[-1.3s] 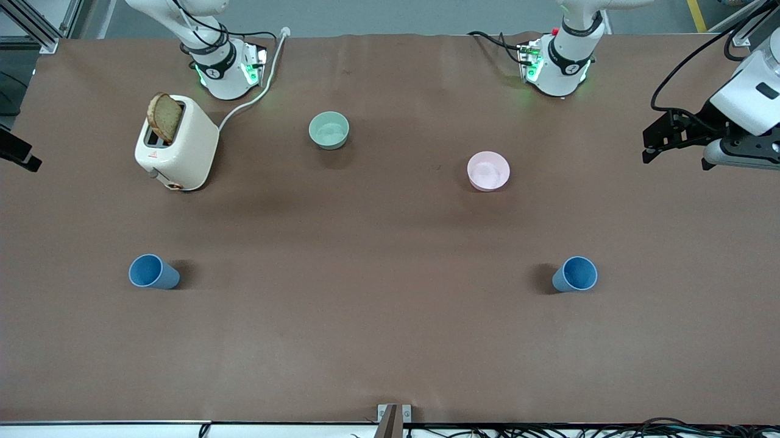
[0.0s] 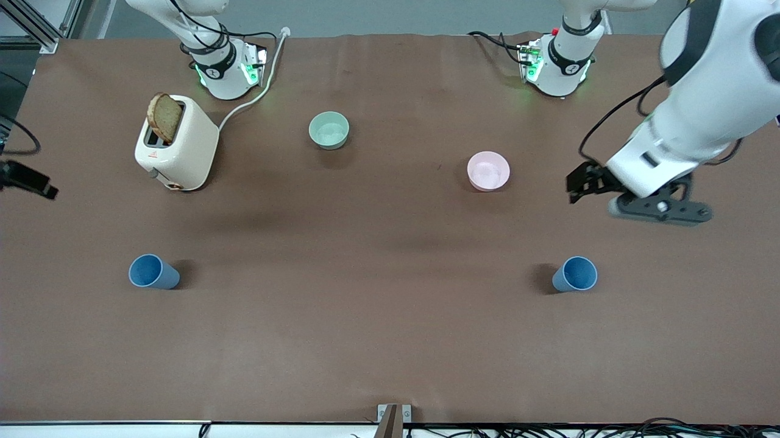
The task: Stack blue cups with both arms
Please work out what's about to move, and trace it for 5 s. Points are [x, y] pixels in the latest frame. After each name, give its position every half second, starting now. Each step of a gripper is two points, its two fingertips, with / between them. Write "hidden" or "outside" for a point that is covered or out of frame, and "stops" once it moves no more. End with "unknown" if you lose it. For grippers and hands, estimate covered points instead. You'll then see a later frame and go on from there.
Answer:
blue cup: [154, 271] [154, 271] [154, 271] [154, 271] [149, 277] [145, 283] [141, 287] [180, 289] [244, 277] [315, 249] [370, 215]
blue cup: [575, 275] [575, 275] [575, 275] [575, 275] [565, 274] [524, 264] [435, 239] [390, 227] [384, 226] stops
robot's left gripper: [576, 199]/[625, 205] [550, 244]/[594, 246] [569, 275]/[606, 274] [573, 275]/[605, 273] [578, 274]/[584, 274] [549, 273]/[551, 273] [446, 237]/[448, 237] [395, 223]/[397, 222] [390, 225]/[400, 222] [405, 245]/[439, 233] [517, 227]/[564, 220]
robot's right gripper: [5, 185]/[53, 193] [70, 268]/[108, 273] [111, 268]/[145, 271] [122, 271]/[153, 273] [138, 274]/[144, 274] [123, 284]/[124, 284] [126, 288]/[127, 288] [162, 289]/[163, 289] [229, 280]/[230, 280] [302, 253]/[303, 253] [364, 210]/[366, 210]

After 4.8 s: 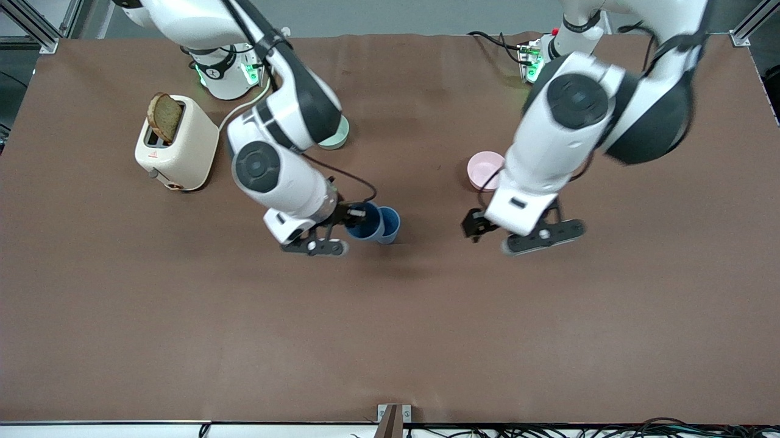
blue cup: [364, 221] [379, 205] [387, 201] [391, 202] [386, 209] [384, 212] [381, 216] stops
robot's left gripper: [476, 238]/[519, 228] [587, 199]/[642, 196] [639, 161]/[695, 161] [642, 146]/[697, 147] stops
robot's right gripper: [351, 222]/[353, 222] [365, 205]/[366, 205] [374, 201]/[375, 201] [377, 202]/[379, 202] [372, 208]/[374, 208] [370, 210]/[371, 210] [365, 214]/[367, 214] [368, 212]/[370, 212] [340, 224]/[366, 226] [222, 235]/[263, 245] [70, 211]/[111, 223]

